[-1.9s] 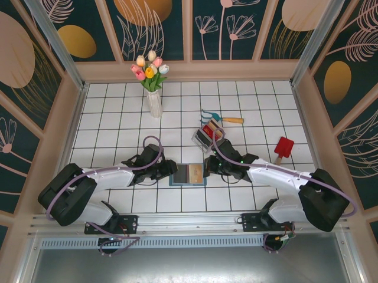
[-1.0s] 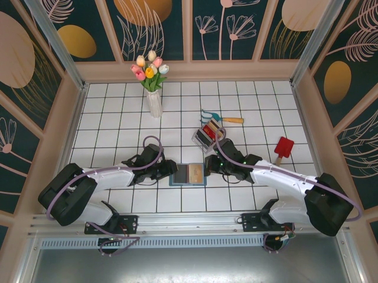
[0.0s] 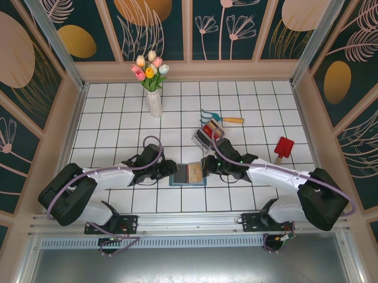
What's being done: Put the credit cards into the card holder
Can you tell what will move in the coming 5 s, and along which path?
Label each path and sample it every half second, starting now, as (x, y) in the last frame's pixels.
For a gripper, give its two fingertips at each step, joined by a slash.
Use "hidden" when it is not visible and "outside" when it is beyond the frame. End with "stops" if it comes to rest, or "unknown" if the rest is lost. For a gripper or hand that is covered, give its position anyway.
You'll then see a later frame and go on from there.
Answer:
black credit card: (205, 167) (193, 165) (192, 165) (194, 167) (195, 169) (195, 171) (193, 172) (192, 173) (190, 173) (187, 174) (185, 175)
robot's right gripper: (207, 165)/(207, 165) (195, 163)/(195, 163) (197, 163)/(197, 163) (199, 165)/(199, 165) (199, 165)/(199, 166) (198, 170)/(199, 170) (196, 170)/(196, 170) (195, 171)/(195, 171) (194, 172)/(194, 172) (194, 174)/(195, 174) (190, 174)/(190, 174)

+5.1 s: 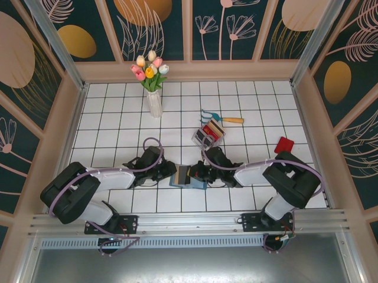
robot's left gripper: (172, 171)/(176, 170) (171, 172)/(175, 170) (172, 172)/(175, 170) (171, 172)/(175, 171) (171, 173)/(175, 171) (167, 171)/(172, 169) (182, 167)/(186, 165) (181, 169)/(184, 168) (178, 161)/(184, 158) (180, 147)/(187, 143) (183, 146)/(190, 142)
robot's right gripper: (189, 173)/(189, 173) (188, 173)/(191, 174) (188, 173)/(188, 173) (189, 171)/(190, 171) (189, 174)/(190, 174) (191, 171)/(193, 171) (196, 172)/(199, 172) (202, 172)/(204, 172) (208, 141)/(214, 141) (220, 126)/(230, 127) (210, 129)/(218, 132)

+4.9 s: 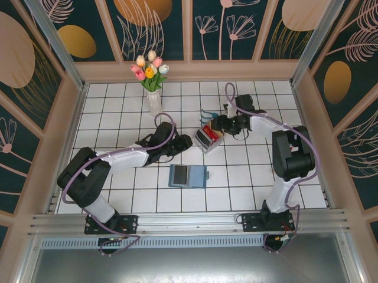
robot's left gripper: (183, 146)/(190, 142) (181, 145)/(189, 141) (172, 147)/(179, 142) stops
robot's right gripper: (211, 127)/(220, 130) (217, 124)/(228, 125) (194, 135)/(202, 132) (197, 137)/(204, 134) (199, 138)/(205, 134) (201, 136)/(205, 134) (201, 135)/(205, 133) (200, 137)/(206, 134) (202, 137)/(207, 134) (205, 135)/(209, 132) (207, 134)/(209, 133)

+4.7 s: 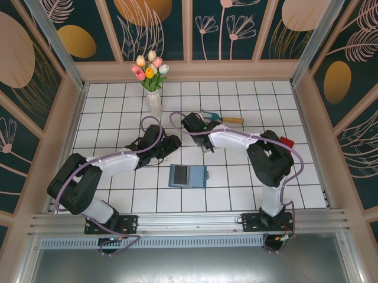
black credit card: hidden hidden (204, 139) (203, 138) (199, 141) (198, 142) (197, 142) hidden hidden (202, 134) (202, 131)
robot's left gripper: (171, 148)/(179, 142) (171, 148)/(179, 143) (172, 148)/(180, 143) (173, 150)/(181, 145) (173, 150)/(181, 145) (173, 150)/(181, 145) (173, 150)/(181, 145) (173, 150)/(181, 145) (173, 150)/(181, 145) (173, 150)/(181, 144) (177, 135)/(184, 128)
robot's right gripper: (206, 134)/(210, 132) (208, 132)/(210, 131) (206, 134)/(212, 131) (204, 135)/(206, 134) (194, 139)/(196, 138) (196, 141)/(202, 138) (198, 139)/(204, 136) (200, 137)/(203, 135) (201, 135)/(202, 134) (201, 131)/(201, 130) (213, 117)/(213, 117)

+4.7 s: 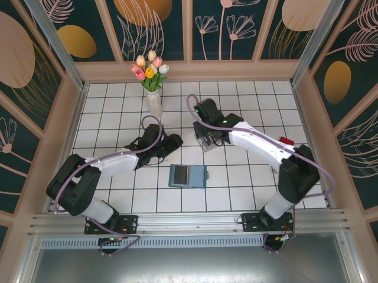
black credit card: (202, 134) (201, 130) (200, 126) (200, 121) (190, 148) (185, 165) (184, 170) (184, 171) stops
robot's left gripper: (173, 147)/(181, 141) (183, 129)/(188, 123) (192, 124)/(193, 120) (194, 122)/(194, 122) (185, 138)/(185, 138) (180, 166)/(180, 166) (180, 169)/(180, 169) (178, 169)/(179, 169) (180, 170)/(180, 170) (181, 172)/(182, 171) (182, 168)/(182, 168)
robot's right gripper: (202, 126)/(202, 126) (209, 119)/(209, 119) (206, 120)/(206, 120) (205, 120)/(206, 120) (211, 138)/(216, 141) (210, 164)/(215, 166) (207, 168)/(212, 170) (207, 169)/(212, 171) (208, 170)/(212, 172) stops

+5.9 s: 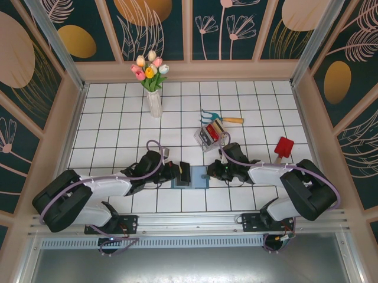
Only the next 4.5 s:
black credit card: (185, 172) (188, 173) (187, 173) (187, 173) (188, 174) (189, 175) (193, 176) (197, 176) stops
robot's left gripper: (181, 171)/(181, 170) (183, 171)/(184, 171) (182, 171)/(182, 171) (182, 172)/(182, 172) (185, 172)/(185, 172) (185, 175)/(185, 175) (188, 176)/(188, 176) (192, 175)/(194, 174) (187, 172)/(195, 170) (167, 171)/(180, 167)
robot's right gripper: (208, 172)/(209, 173) (207, 172)/(209, 173) (206, 172)/(208, 172) (206, 171)/(208, 172) (206, 172)/(208, 172) (206, 172)/(208, 172) (206, 171)/(207, 172) (206, 171)/(207, 172) (206, 168)/(212, 170) (194, 167)/(208, 167)

